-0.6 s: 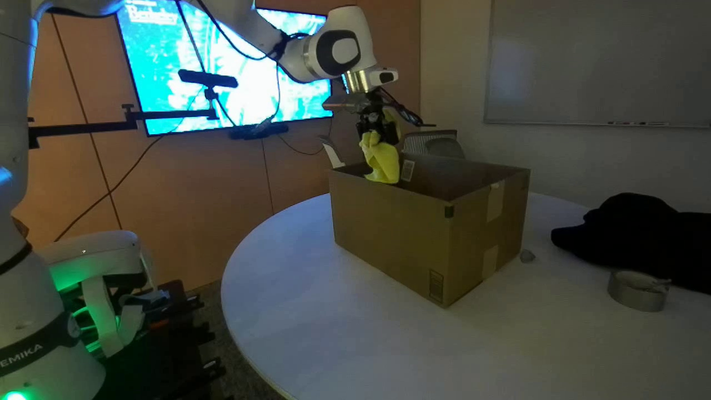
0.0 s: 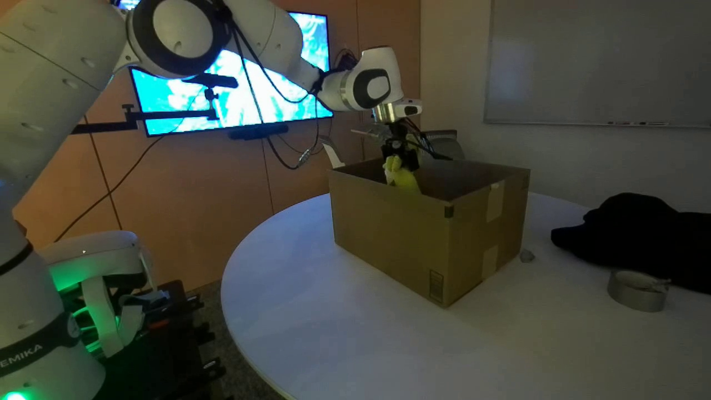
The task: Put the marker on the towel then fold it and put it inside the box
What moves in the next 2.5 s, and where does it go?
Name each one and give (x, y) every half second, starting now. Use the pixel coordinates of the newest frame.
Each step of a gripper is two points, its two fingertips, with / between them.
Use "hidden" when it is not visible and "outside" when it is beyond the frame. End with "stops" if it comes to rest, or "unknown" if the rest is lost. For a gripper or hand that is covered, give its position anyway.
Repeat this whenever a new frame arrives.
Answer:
yellow towel: (402, 184) (413, 203) hidden hidden hidden hidden
gripper: (405, 176)/(403, 176) (413, 189)/(400, 184) (425, 168)/(404, 164) (419, 158)/(395, 154) (392, 174)/(368, 164) (350, 205)/(323, 189)

